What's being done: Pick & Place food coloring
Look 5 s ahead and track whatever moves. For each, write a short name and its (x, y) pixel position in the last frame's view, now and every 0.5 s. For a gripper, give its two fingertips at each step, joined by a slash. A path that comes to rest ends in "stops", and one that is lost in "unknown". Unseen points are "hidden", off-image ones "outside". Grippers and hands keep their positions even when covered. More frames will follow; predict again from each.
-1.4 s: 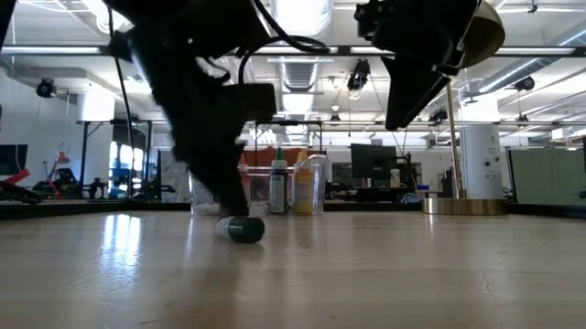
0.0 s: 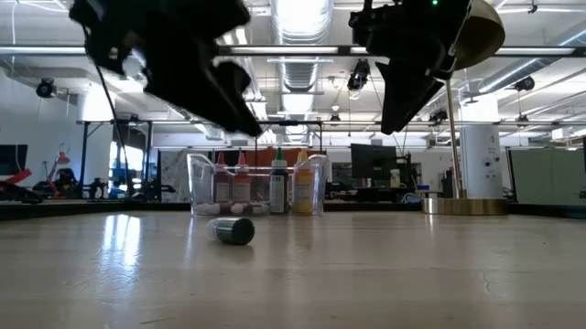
small green food coloring bottle: (231, 230) (237, 230) (245, 161) (252, 130) (258, 179) (262, 208) stops
robot's left gripper: (257, 132)/(244, 128) (249, 234)/(227, 242) (241, 183)/(240, 183) (246, 118)/(248, 118) (235, 66)/(243, 64) (197, 25)/(200, 2) (141, 7)/outside (134, 40)/(124, 10) (140, 89)/(133, 65) (145, 76)/(135, 49) (150, 93)/(143, 69)
robot's right gripper: (385, 134)/(394, 131) (392, 137)/(399, 135) (392, 140)/(398, 138) (381, 141)/(389, 139) (379, 140)/(388, 139) (321, 36)/(327, 57) (383, 20)/(381, 50) (438, 7)/(427, 39) (467, 127)/(457, 151) (474, 76)/(459, 105) (489, 37)/(467, 71)

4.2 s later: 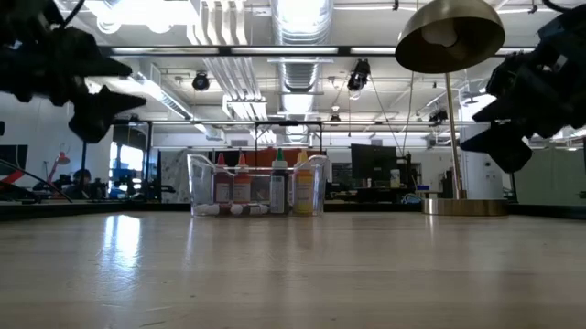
robot's left gripper: (139, 106)/(131, 82) (146, 84)/(136, 58) (150, 94)/(144, 70) (151, 97)/(145, 74) (151, 100)/(144, 79) stops
robot's right gripper: (472, 124)/(462, 148) (478, 47)/(460, 78) (489, 37)/(467, 71) (489, 37)/(467, 71) (490, 37)/(468, 71) (499, 31)/(474, 66) (495, 34)/(471, 68) stops

